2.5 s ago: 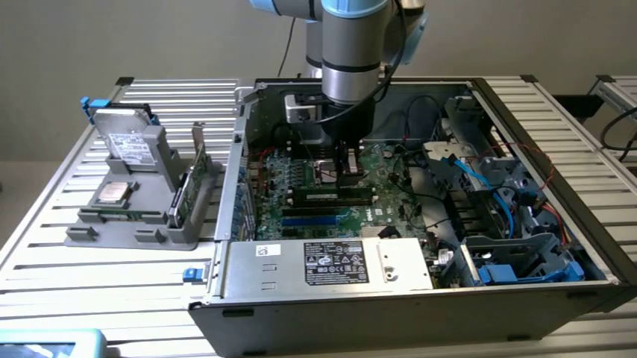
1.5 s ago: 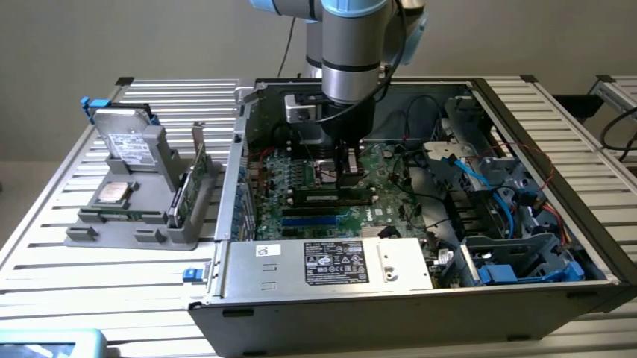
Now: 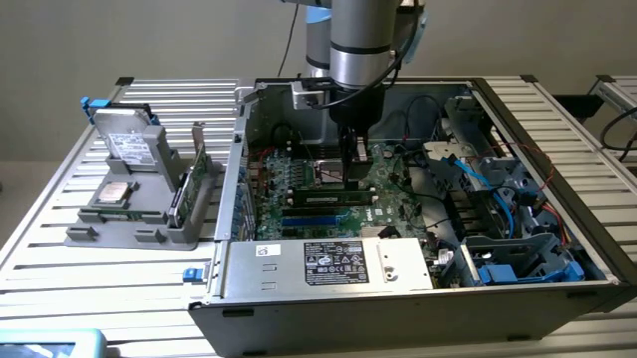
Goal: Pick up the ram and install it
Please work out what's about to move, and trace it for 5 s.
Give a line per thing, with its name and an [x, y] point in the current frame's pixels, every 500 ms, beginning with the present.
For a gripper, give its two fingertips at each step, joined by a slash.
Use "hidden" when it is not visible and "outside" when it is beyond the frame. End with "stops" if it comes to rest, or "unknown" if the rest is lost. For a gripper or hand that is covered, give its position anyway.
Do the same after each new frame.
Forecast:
gripper: [348, 182]/[350, 189] [356, 179]/[359, 186] [363, 178]/[366, 186] [363, 178]/[366, 186] [363, 178]/[366, 186] [363, 178]/[366, 185] [365, 181]/[365, 182] [364, 182]/[365, 182] [363, 183]/[363, 183] stops

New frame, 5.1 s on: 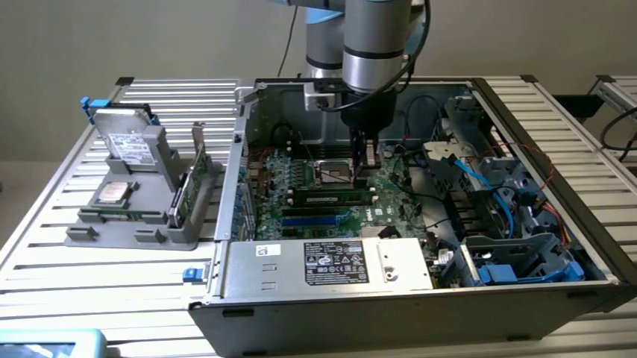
gripper: [359, 186]/[359, 186] [358, 187]/[358, 187] [358, 188]/[358, 188] [358, 189]/[358, 189] [357, 190]/[357, 190] [357, 191]/[357, 191] [357, 192]/[357, 192] [357, 192]/[357, 192] [355, 187]/[355, 187] [346, 185]/[346, 185] [333, 185]/[333, 186]

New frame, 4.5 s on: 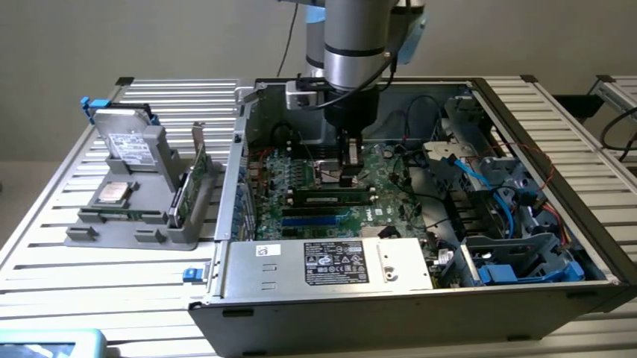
gripper: [346, 185]/[346, 185] [333, 185]/[333, 186] [326, 186]/[326, 187] stops

